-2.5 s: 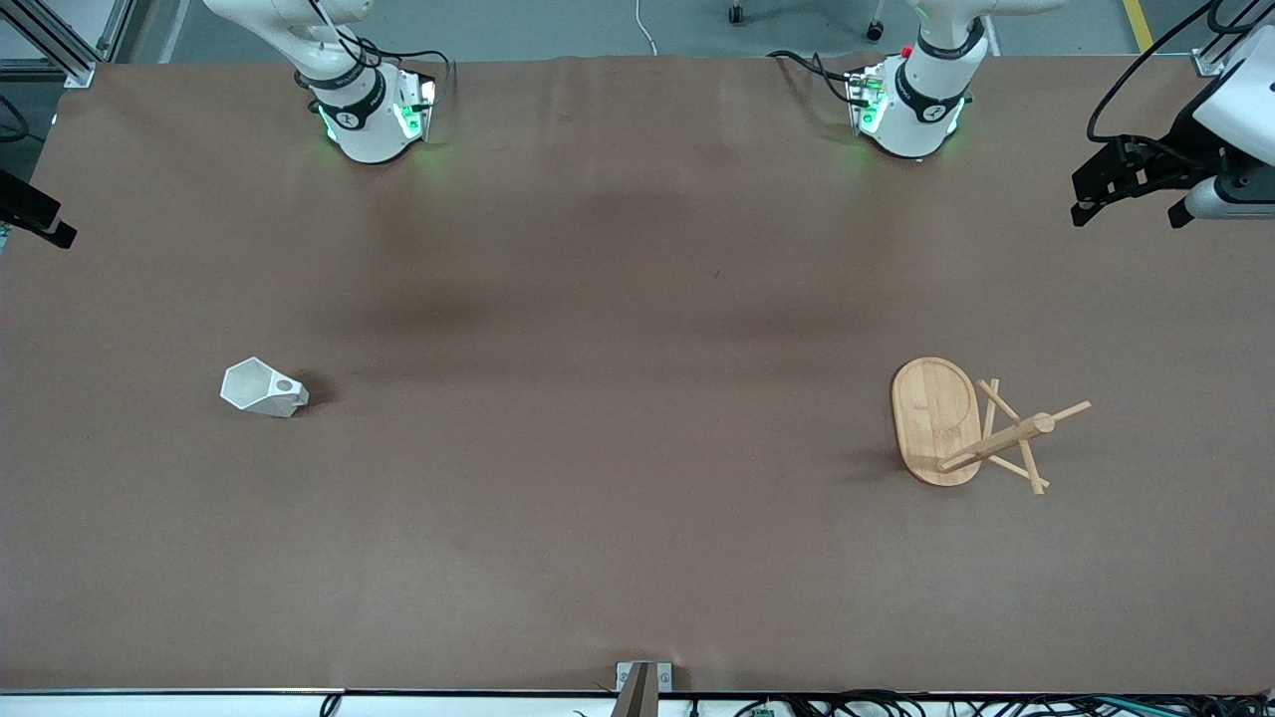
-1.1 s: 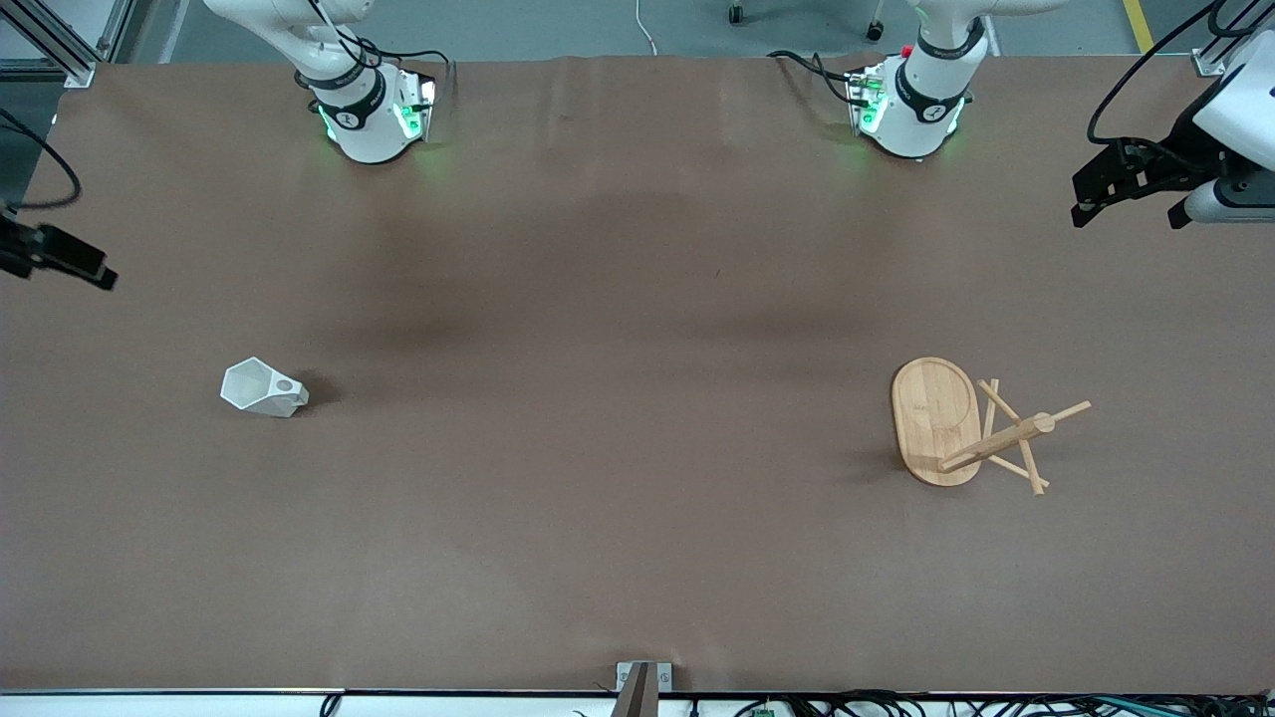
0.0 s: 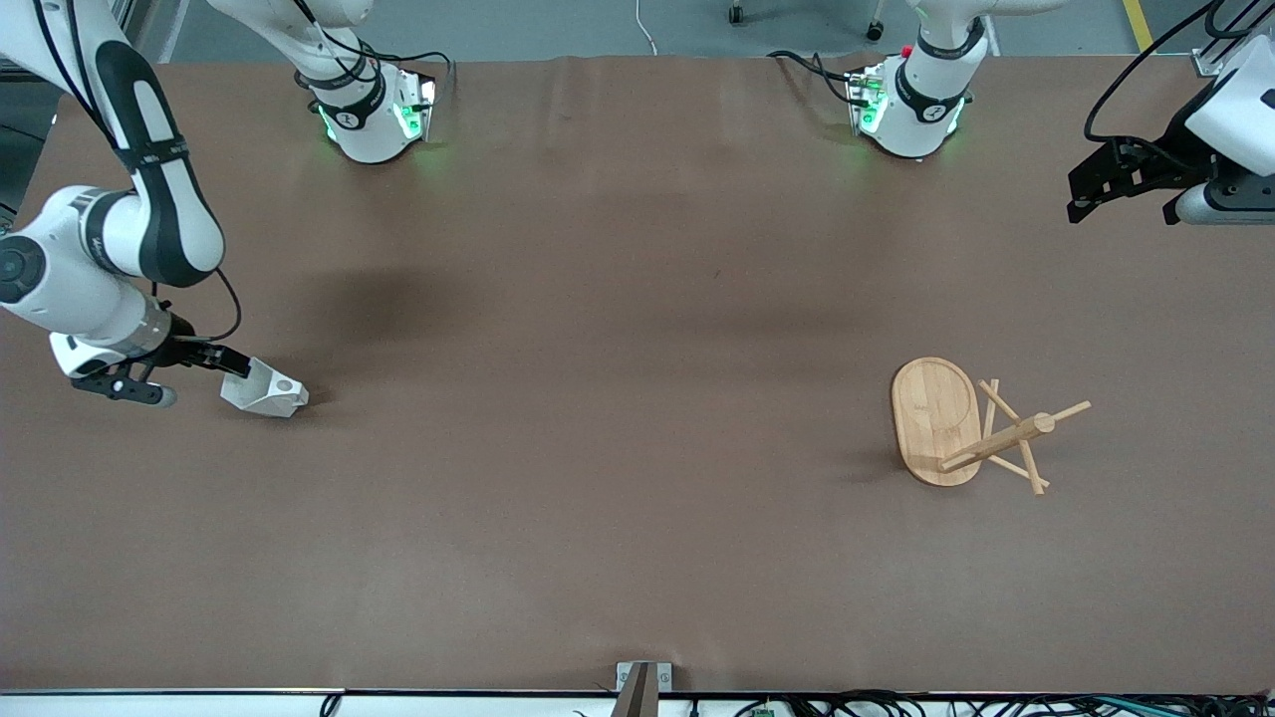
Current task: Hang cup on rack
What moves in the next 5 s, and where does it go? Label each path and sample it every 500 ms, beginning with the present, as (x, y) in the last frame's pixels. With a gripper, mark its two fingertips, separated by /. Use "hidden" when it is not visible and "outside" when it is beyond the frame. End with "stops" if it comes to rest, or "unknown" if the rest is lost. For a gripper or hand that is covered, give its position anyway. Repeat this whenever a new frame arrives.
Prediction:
white faceted cup: (263, 388) (263, 388) (263, 388) (264, 383) (251, 374) (322, 359) (451, 331) (531, 304) (559, 286) (574, 273) (581, 263)
robot's left gripper: (1074, 216)/(1163, 217) (1074, 218)/(1163, 218) (1075, 225)/(1164, 227) (1072, 227)/(1162, 229) (1074, 227)/(1164, 229) (1060, 221)/(1150, 228) (834, 157)/(905, 208) (670, 130)/(708, 193) (647, 166)/(670, 231) (620, 175)/(638, 241) (612, 193)/(632, 256)
robot's right gripper: (189, 359)/(240, 370) (210, 366)/(258, 376) (224, 373)/(252, 379) (234, 379)/(239, 380) (213, 373)/(218, 374) (296, 359)/(299, 360) (441, 337)/(444, 336) (520, 308)/(522, 308) (546, 290)/(547, 289) (563, 279)/(564, 278) (567, 266)/(568, 266)

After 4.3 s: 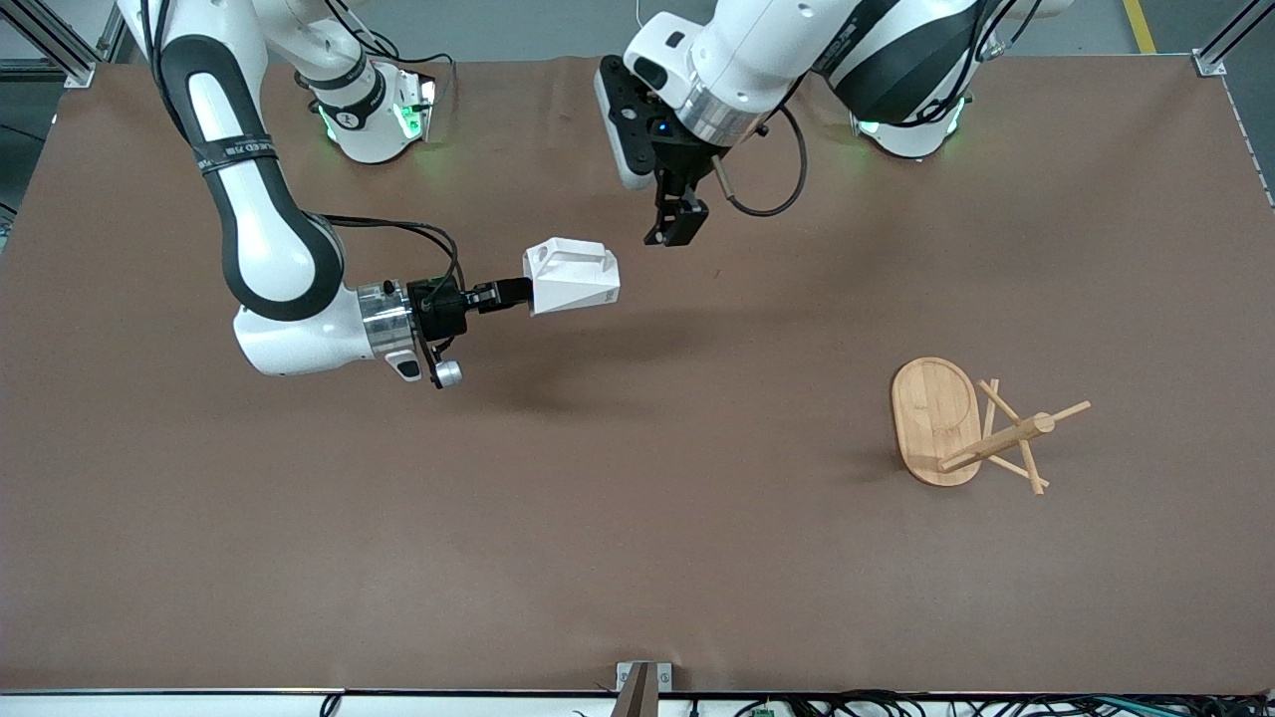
white faceted cup: (572, 277) (579, 266) (586, 256) (593, 249) (596, 248) (596, 249) (601, 257) (612, 273) (628, 291) (665, 316) (724, 331)
robot's left gripper: (630, 174)/(649, 240) (618, 187)/(636, 251) (607, 194)/(629, 256) (602, 213)/(622, 273) (604, 222)/(623, 280) (606, 228)/(621, 276) (611, 234)/(627, 282) (615, 240)/(634, 288) (629, 254)/(662, 297) (664, 286)/(711, 321) (687, 299)/(743, 322)
robot's right gripper: (559, 283)/(560, 283) (567, 267)/(567, 267) (574, 262)/(574, 261) (591, 251)/(592, 251) (595, 252)/(596, 252) (595, 253)/(595, 253) (585, 254)/(588, 252) (474, 289)/(474, 289) (307, 322)/(326, 327) (154, 321)/(207, 328) (56, 258)/(130, 266)

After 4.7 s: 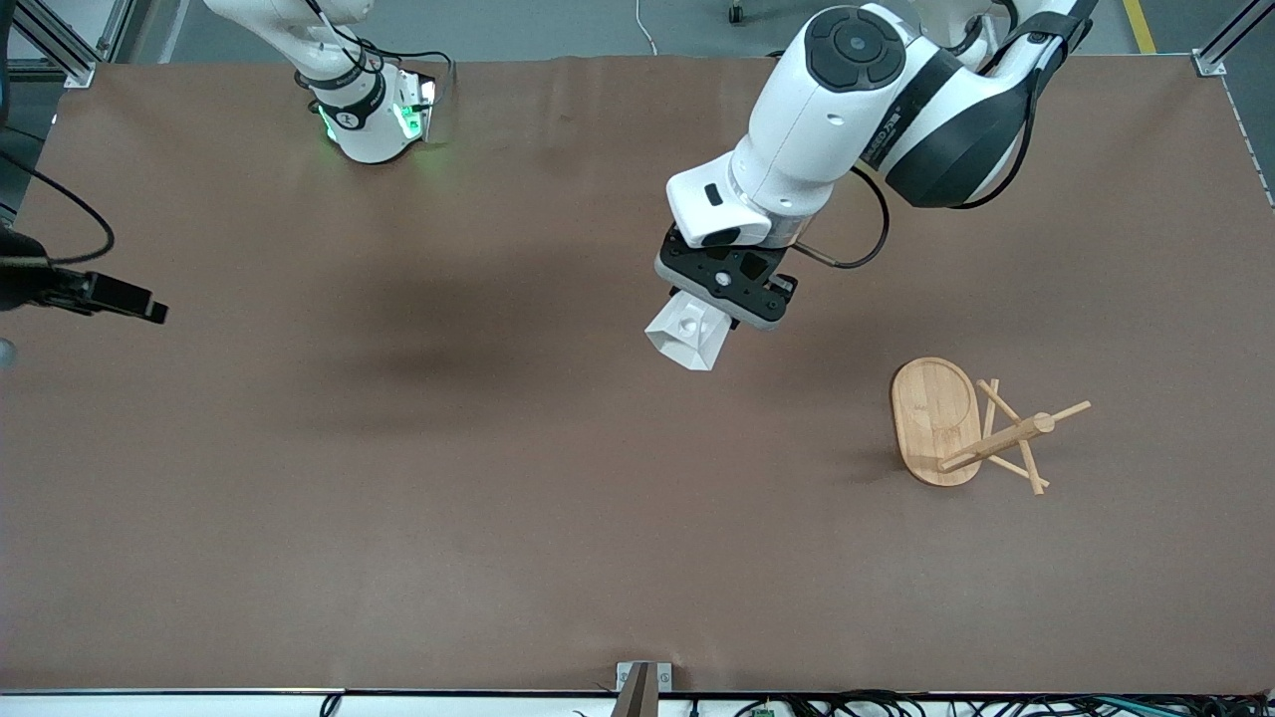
white faceted cup: (691, 331) (754, 331) (818, 332) (881, 333) (898, 351) (911, 371) (929, 383) (955, 386) (979, 400) (981, 437) (977, 428)
robot's left gripper: (677, 293)/(730, 322) (736, 318)/(793, 334) (791, 307)/(844, 321) (863, 302)/(911, 318) (889, 317)/(933, 336) (900, 346)/(944, 367) (917, 352)/(960, 374) (947, 354)/(989, 379) (970, 370)/(1011, 395) (973, 368)/(1027, 398) (991, 347)/(1050, 367)
robot's right gripper: (95, 306)/(161, 314) (15, 218)/(95, 226) outside/(81, 224) stops

